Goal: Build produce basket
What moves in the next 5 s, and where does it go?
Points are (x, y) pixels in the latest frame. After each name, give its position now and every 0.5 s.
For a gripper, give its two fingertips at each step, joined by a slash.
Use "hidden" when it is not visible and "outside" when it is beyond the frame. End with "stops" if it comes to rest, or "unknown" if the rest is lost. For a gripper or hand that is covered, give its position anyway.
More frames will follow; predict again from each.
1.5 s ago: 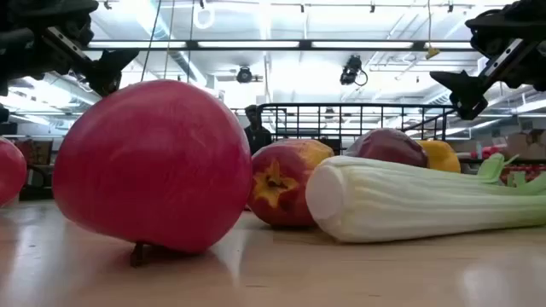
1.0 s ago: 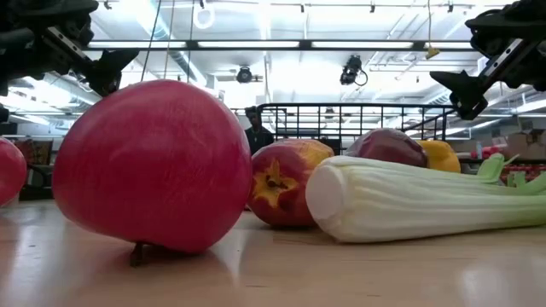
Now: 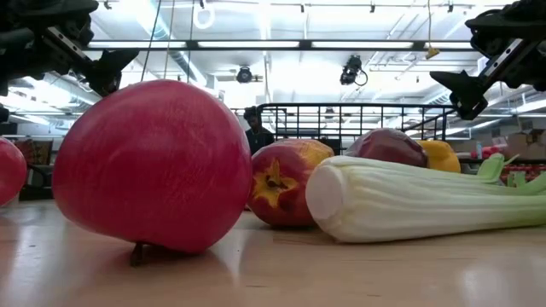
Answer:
robot's left gripper: (137, 50)/(96, 5) (137, 49)/(96, 3) outside (136, 7)/outside (137, 10)/outside (138, 16)/outside outside outside stops
robot's right gripper: (462, 28)/(429, 76) (462, 28)/(429, 76) (434, 4)/(422, 45) outside/(425, 29) outside/(428, 30) (410, 64)/(430, 79) (399, 104)/(422, 115) (392, 127)/(414, 133) (394, 148)/(412, 148) (402, 171)/(420, 169) (402, 174)/(422, 173)

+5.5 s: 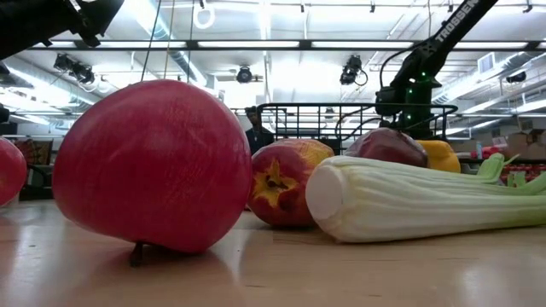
robot's right gripper: (399, 175)/(421, 175) (396, 177)/(424, 178) (395, 178)/(423, 178) (398, 180)/(427, 180) (398, 181)/(428, 180) (397, 187)/(426, 185) (393, 196)/(419, 194) (395, 190)/(417, 187) (387, 187)/(403, 185) (396, 194)/(412, 192) (393, 188)/(407, 187)

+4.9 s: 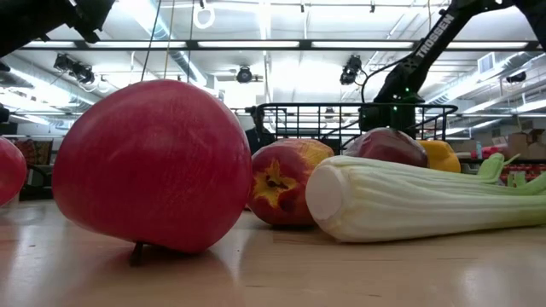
red and yellow peach: hidden hidden hidden (335, 55) (335, 59) (330, 58) (323, 54) (317, 59) (301, 74) (276, 61) (276, 61)
robot's left gripper: outside outside outside outside (143, 6)/outside (139, 11)/outside outside stops
robot's right gripper: (394, 193)/(408, 191) (366, 142)/(380, 146) (334, 59)/(340, 81) (345, 65)/(324, 73) (347, 78)/(322, 71) (343, 65)/(313, 48) (328, 58)/(305, 45) (323, 43)/(302, 63) (290, 72)/(303, 102) (263, 46)/(277, 79) (262, 45)/(276, 78)

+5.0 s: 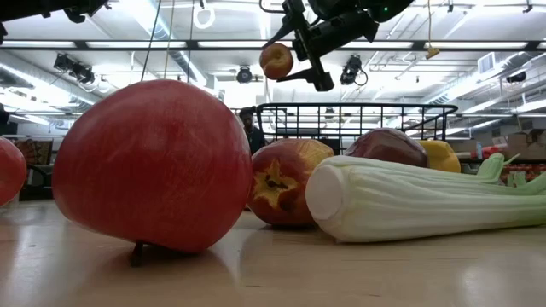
red and yellow peach: (276, 61) (282, 65) (314, 93) (354, 118) (357, 122) (359, 127) hidden hidden hidden hidden hidden
robot's right gripper: (262, 45)/(276, 78) (273, 51)/(277, 80) (308, 83)/(309, 108) (352, 120)/(354, 127) (365, 130)/(357, 127) (362, 133)/(353, 135) (376, 164)/(365, 162) (377, 172)/(367, 169) (384, 173)/(375, 168) (384, 149)/(377, 147) (335, 71)/(337, 91)

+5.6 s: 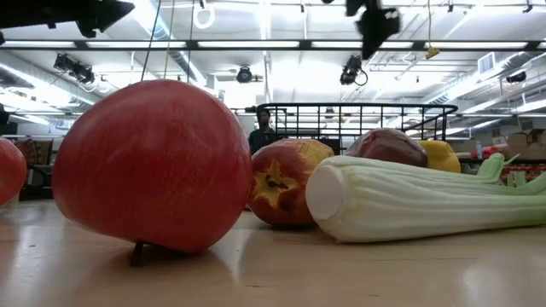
red apple: (152, 166) (152, 166) (152, 166) (152, 166) (156, 167) (162, 169) (176, 137) (192, 97) (208, 57) (240, 34) (272, 33)
robot's left gripper: (135, 6)/outside (151, 27)/outside (144, 31)/(130, 2) (139, 33)/(127, 10) (140, 39)/(131, 18) stops
robot's right gripper: (353, 17)/(368, 58) (420, 30)/(435, 60) (358, 5)/(372, 66) (299, 17)/(293, 68) outside/(165, 51) (137, 82)/(144, 121) (168, 143)/(162, 161) (179, 127)/(175, 147) (186, 20)/(190, 61) outside/(229, 18) (261, 17)/(269, 38)

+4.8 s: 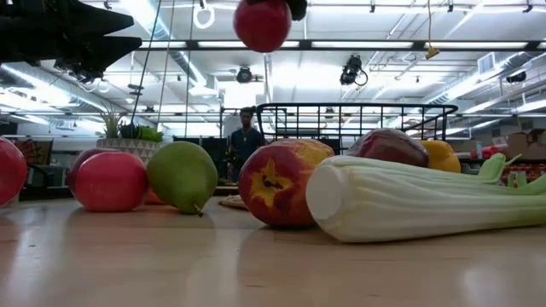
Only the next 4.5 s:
red apple: (263, 23) (286, 49) (309, 74) (326, 90) (336, 90) (346, 90) (357, 94) (354, 95) (344, 88) (304, 58)
robot's right gripper: outside/(255, 24) (277, 52)/(294, 71) (301, 81)/(325, 96) (298, 81)/(324, 96) (305, 79)/(328, 97) (329, 82)/(336, 97) (357, 89)/(337, 97) (366, 102)/(332, 96) (352, 91)/(324, 94) (291, 23)/(289, 64)

